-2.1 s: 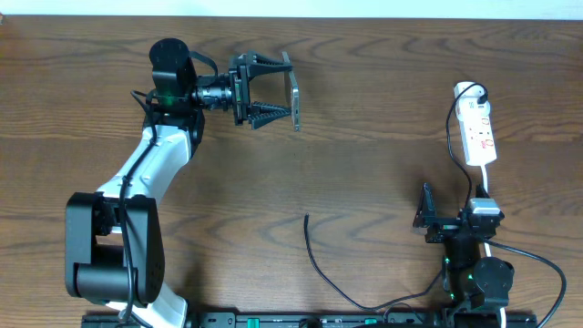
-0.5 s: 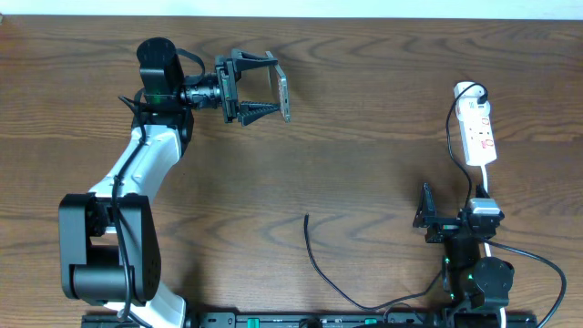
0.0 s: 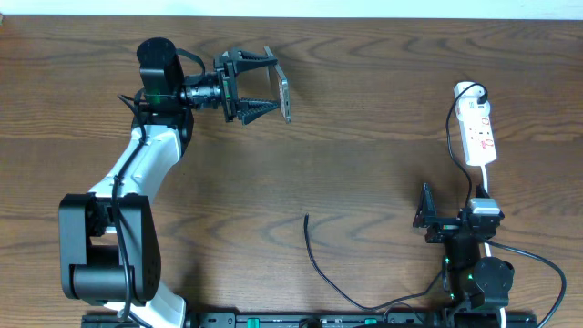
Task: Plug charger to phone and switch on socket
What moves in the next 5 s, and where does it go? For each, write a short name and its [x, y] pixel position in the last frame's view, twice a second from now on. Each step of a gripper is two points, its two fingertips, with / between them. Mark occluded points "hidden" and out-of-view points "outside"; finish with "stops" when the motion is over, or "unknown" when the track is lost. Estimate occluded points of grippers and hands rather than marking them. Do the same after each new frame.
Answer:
Galaxy smartphone: [279, 85] [276, 98] [273, 111] [278, 117] [287, 118] [297, 118] [314, 120] [327, 121] [327, 121] [327, 126] [361, 111]
robot's left gripper: [279, 98]/[276, 63] [275, 113]/[276, 82] [270, 127]/[274, 98] [268, 128]/[273, 99] [276, 130]/[283, 101] [291, 129]/[299, 100] [308, 135]/[316, 106] [322, 138]/[332, 109] [321, 137]/[330, 108] [320, 140]/[331, 104] [330, 133]/[342, 98]
robot's right gripper: [425, 186]/[475, 186] [425, 186]/[475, 186] [424, 181]/[472, 180] [417, 163]/[459, 147] [350, 123]/[364, 112] [315, 140]/[328, 129] [310, 141]/[331, 130] [315, 139]/[333, 130] [319, 136]/[326, 133] [325, 134]/[325, 134] [363, 118]/[363, 118]

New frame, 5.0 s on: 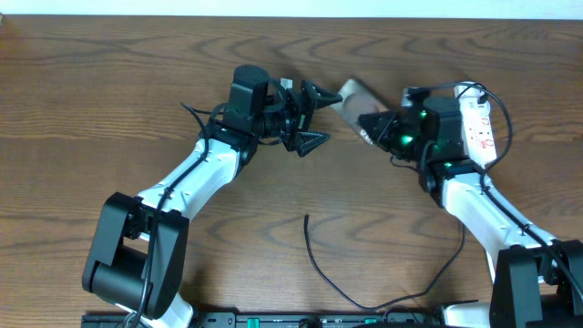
Galaxy smartphone: [361, 111] [346, 109] [320, 104] [311, 105] [307, 105] [306, 103] [293, 100] [255, 102] [229, 109] [220, 110] [215, 109]
robot's left gripper: [330, 133]/[342, 98] [297, 113]/[304, 77] [293, 105]/[297, 67] [303, 103]/[307, 67] [304, 88]/[305, 84] [304, 86]/[304, 85] [285, 80]/[285, 78] [256, 82]/[256, 81] [236, 86]/[236, 85] [220, 83]/[220, 82] [220, 83]/[220, 82]
robot's right gripper: [363, 118]/[363, 118] [351, 110]/[351, 111] [317, 109]/[317, 109] [307, 111]/[307, 111] [307, 109]/[307, 109] [307, 101]/[304, 117] [314, 84]/[309, 119] [326, 92]/[328, 103] [320, 121]/[334, 135] [309, 169]/[351, 175] [278, 210]/[321, 213]

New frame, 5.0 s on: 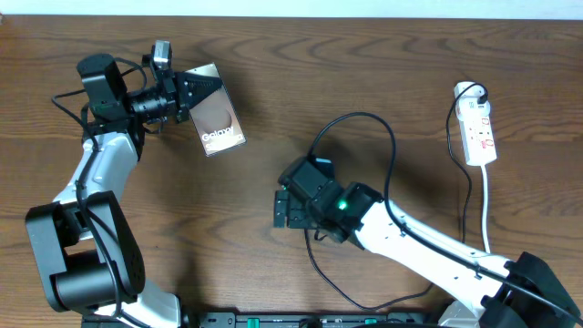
Galaxy smartphone: [215, 109] [215, 109] [215, 109] [215, 109] [215, 109] [215, 109] [215, 109] [215, 109] [214, 105] [211, 96] [209, 86]
black charger cable: [428, 290] [428, 290] [428, 290] [428, 290] [425, 282] [419, 263] [415, 255] [412, 256] [409, 254] [403, 248] [398, 241]
robot's left gripper: [220, 83]/[220, 82] [220, 83]/[220, 82] [220, 83]/[220, 82] [220, 83]/[220, 83] [220, 83]/[220, 83] [220, 83]/[220, 83] [220, 83]/[220, 83] [220, 83]/[220, 83] [220, 83]/[220, 83] [215, 73]/[215, 72] [210, 56]/[210, 55]
robot's right gripper: [278, 210]/[321, 213] [283, 219]/[324, 228] [290, 225]/[317, 232] [302, 226]/[312, 229] [304, 224]/[304, 224] [292, 182]/[292, 182] [293, 154]/[293, 154] [281, 169]/[281, 169] [278, 167]/[278, 167] [276, 158]/[276, 158] [270, 149]/[270, 149]

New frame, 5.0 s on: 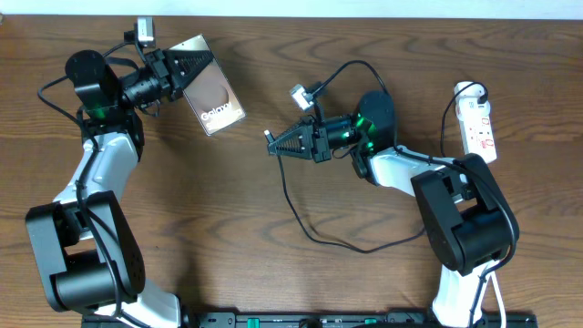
Galaxy smartphone: [209, 86] [217, 78] [219, 80] [230, 87] stops
black charger cable: [398, 241] [392, 237] [392, 236] [388, 237] [386, 236] stops
robot's left gripper: [210, 56]/[210, 55] [222, 46]/[222, 46] [224, 49]/[224, 48] [239, 56]/[239, 56] [249, 59]/[249, 59] [249, 56]/[249, 56] [238, 52]/[238, 51] [239, 53]/[239, 53] [239, 54]/[239, 54] [244, 56]/[244, 55] [244, 56]/[244, 55]
robot's right gripper: [270, 149]/[270, 149] [266, 147]/[266, 147] [265, 152]/[265, 152] [258, 162]/[258, 162] [257, 159]/[257, 159] [256, 155]/[256, 155] stops

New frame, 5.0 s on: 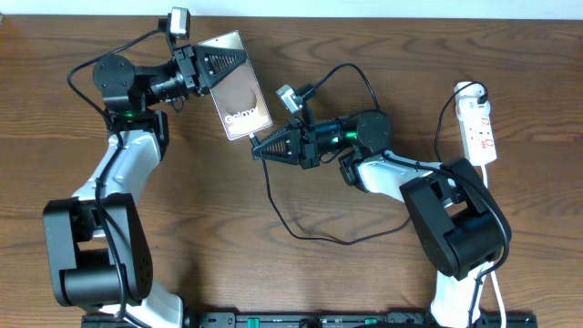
Galaxy smartphone: [235, 86] [234, 85] [233, 84] [233, 84] [231, 85] [229, 77] [229, 78] [229, 85] [218, 90] [200, 93] [194, 97]
black charger cable: [384, 233] [384, 233] [384, 232] [384, 232] [384, 232] [383, 231] [380, 228] [378, 228] [371, 226] [361, 224] [358, 223]
robot's left gripper: [244, 56]/[244, 55] [244, 55]/[243, 54] [243, 55]/[243, 54] [243, 56]/[243, 56] [242, 56]/[242, 55] [237, 47]/[237, 47] [239, 51]/[239, 51] [241, 55]/[241, 55] [237, 63]/[237, 63] [210, 64]/[210, 64] [202, 66]/[202, 65]
robot's right gripper: [255, 152]/[255, 152] [255, 151]/[255, 151] [254, 150]/[254, 150] [254, 148]/[254, 148] [254, 147]/[254, 147] [252, 138]/[252, 138] [249, 136]/[249, 136] [248, 138]/[248, 138] [252, 124]/[250, 122] [254, 122]/[254, 123] [271, 117]/[274, 124]

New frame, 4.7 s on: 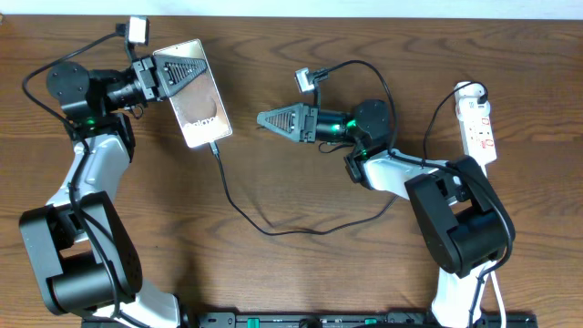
Galaxy smartphone: [194, 94] [195, 99] [195, 103] [201, 117] [215, 149] [213, 175] [209, 184] [211, 186] [213, 187] [215, 191] [218, 195]
black charger cable: [358, 223] [358, 223] [359, 223] [360, 232] [365, 260] [367, 271] [367, 272] [369, 274] [371, 276] [374, 278] [379, 281]
robot's left gripper: [204, 64]/[204, 64] [203, 67]/[203, 67] [204, 72]/[204, 72] [212, 96]/[211, 95] [216, 125]/[216, 125] [207, 158]/[207, 157] [203, 169]/[203, 168] [201, 171]/[206, 163] [200, 173]/[209, 160] [200, 181]/[213, 160] [201, 190]/[216, 165]
robot's right gripper: [261, 119]/[260, 119] [276, 123]/[283, 134] [288, 141]/[305, 151] [325, 131]/[356, 138] [330, 134]/[362, 140] stops

